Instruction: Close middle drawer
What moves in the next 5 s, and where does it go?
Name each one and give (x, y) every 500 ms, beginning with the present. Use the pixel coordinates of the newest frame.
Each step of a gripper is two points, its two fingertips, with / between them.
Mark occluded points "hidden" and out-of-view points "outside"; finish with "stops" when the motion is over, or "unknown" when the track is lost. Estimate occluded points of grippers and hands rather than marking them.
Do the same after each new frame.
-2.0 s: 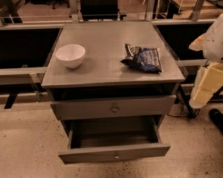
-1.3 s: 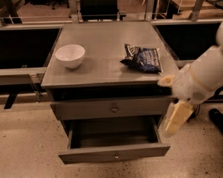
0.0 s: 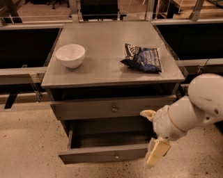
robot gripper: (141, 113)/(148, 166) (135, 123)/(140, 172) (129, 132)/(132, 177) (129, 133)/(132, 177) (128, 135)/(133, 177) (129, 141)/(139, 177) (129, 150)/(136, 177) (127, 160)/(129, 177) (123, 167)/(124, 175) (119, 172)/(119, 174) (115, 171)/(115, 173)

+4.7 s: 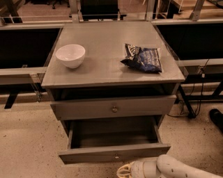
gray wooden drawer with metal knob: (114, 140) (114, 140) (114, 140) (114, 139) (114, 138) (114, 136) stops
robot gripper: (117, 172)/(117, 175) (115, 171)/(115, 173) (114, 171)/(114, 173) (112, 167)/(112, 169) (110, 163)/(110, 165) (110, 162)/(110, 164) (110, 163)/(110, 165) (110, 167)/(110, 169) (109, 167)/(109, 169) (108, 166)/(108, 168) (108, 162)/(108, 164)

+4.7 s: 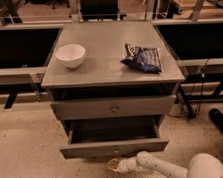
gray wooden drawer with metal knob: (114, 136) (113, 134) (113, 131) (113, 129) (113, 128) (113, 128) (113, 127) (113, 126) stops
robot gripper: (108, 165)/(108, 167) (108, 161)/(108, 163) (107, 158)/(107, 160) (107, 156)/(107, 158) (108, 154)/(108, 156) (109, 153)/(109, 155) (109, 151)/(109, 153) (109, 149)/(109, 151) (109, 147)/(109, 149) (110, 146)/(110, 148) (111, 146)/(111, 148)

